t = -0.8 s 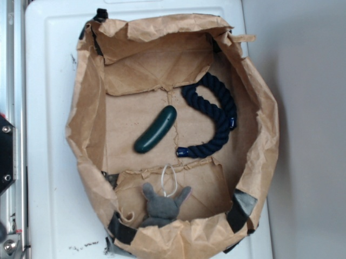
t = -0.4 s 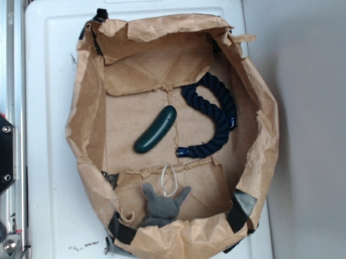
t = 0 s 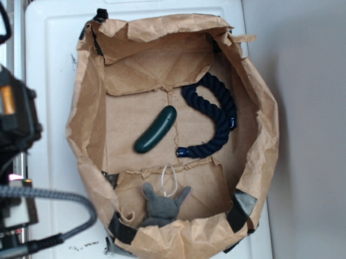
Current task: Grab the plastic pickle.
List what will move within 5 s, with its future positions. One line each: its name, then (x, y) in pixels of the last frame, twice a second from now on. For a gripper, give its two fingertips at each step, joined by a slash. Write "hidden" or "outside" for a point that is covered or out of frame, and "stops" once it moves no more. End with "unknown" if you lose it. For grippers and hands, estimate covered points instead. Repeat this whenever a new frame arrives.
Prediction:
green plastic pickle: (156, 130) (156, 130) (156, 130) (156, 130) (156, 130) (156, 130) (156, 130) (156, 131) (157, 134) (163, 124) (169, 114)
robot's right gripper: outside/(5, 230) (142, 124)/(173, 189) (189, 114)/(226, 169) (188, 114)/(225, 169) (136, 112)/(163, 167) (128, 105)/(155, 155) (141, 112)/(162, 159) (146, 123)/(165, 168) (126, 142)/(137, 169) (177, 128)/(183, 140) (189, 116)/(200, 143)

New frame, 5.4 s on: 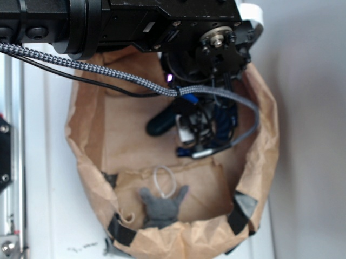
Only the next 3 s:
robot's right gripper: (179, 101)/(188, 151) (179, 98)/(184, 152) (179, 99)/(184, 152) (169, 109)/(181, 158) (170, 108)/(185, 154) (165, 114)/(175, 148) (163, 116)/(173, 146)

